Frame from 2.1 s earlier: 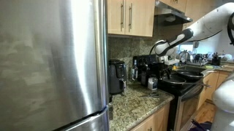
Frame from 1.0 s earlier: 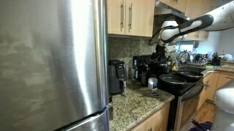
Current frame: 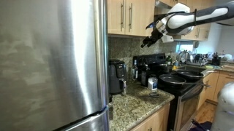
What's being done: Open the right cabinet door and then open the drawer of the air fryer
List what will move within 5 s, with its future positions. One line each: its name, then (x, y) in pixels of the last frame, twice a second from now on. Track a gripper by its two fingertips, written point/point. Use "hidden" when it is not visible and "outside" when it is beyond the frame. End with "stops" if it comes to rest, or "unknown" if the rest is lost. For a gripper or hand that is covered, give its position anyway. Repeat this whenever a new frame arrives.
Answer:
gripper: (148, 46)/(142, 47) (133, 41)/(127, 40) (132, 38)/(126, 35) (146, 11)/(140, 6) (145, 16)/(139, 12) (138, 23)/(131, 20) (138, 22)/(133, 20) (134, 24)/(129, 22) (137, 22)/(130, 19) (138, 19)/(130, 16) (134, 22)/(129, 21)

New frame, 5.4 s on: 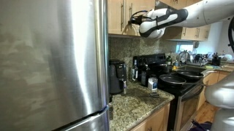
gripper: (131, 22)/(129, 22) (132, 21)/(131, 21) (155, 3)/(154, 2) (177, 10)/(172, 8) (154, 16)/(148, 10) (147, 16)/(141, 10) (139, 15)/(132, 11) (138, 19)/(131, 15) (134, 22)/(128, 19) (133, 21)/(131, 20) (133, 21)/(131, 20)

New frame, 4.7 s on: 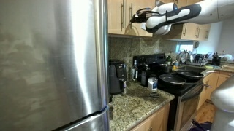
light wooden cabinet door: (139, 17) (139, 17) (139, 17) (139, 17) (139, 17) (140, 17) (141, 17) (145, 17) (156, 16) (162, 17) (167, 17)
gripper: (132, 21)/(131, 21) (133, 20)/(130, 18) (136, 18)/(130, 13) (136, 18)/(129, 14) (131, 17)/(128, 16) (131, 17)/(130, 17) (134, 16)/(133, 16) (144, 15)/(143, 14) (164, 13)/(162, 13) (175, 13)/(174, 12) (182, 13)/(180, 12)

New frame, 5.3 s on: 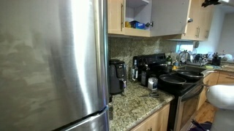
gripper: (204, 5)/(202, 5) outside outside outside outside outside outside (195, 16)/(188, 12) (181, 48)/(174, 50) (176, 59)/(169, 62) (155, 69)/(147, 71)

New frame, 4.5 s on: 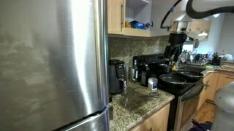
gripper: (175, 60)/(167, 63) (154, 69)/(147, 71) (152, 73)/(144, 75) (142, 84)/(134, 86) (139, 82)/(131, 84) (137, 81)/(129, 83) (136, 83)/(128, 85) (135, 82)/(128, 84) (125, 79)/(119, 81) (125, 80)/(118, 82) (123, 81)/(120, 82)

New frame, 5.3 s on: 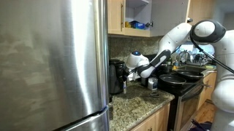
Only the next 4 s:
black air fryer drawer: (117, 86) (117, 86) (118, 87) (119, 88) (120, 89) (121, 90) (120, 89) stops
gripper: (123, 81)/(121, 82) (123, 81)/(121, 82) (125, 83)/(122, 84) (127, 83)/(124, 84) (129, 85)/(126, 86) (131, 86)/(128, 87) (131, 85)/(128, 86) (130, 81)/(123, 84) (133, 82)/(126, 86)

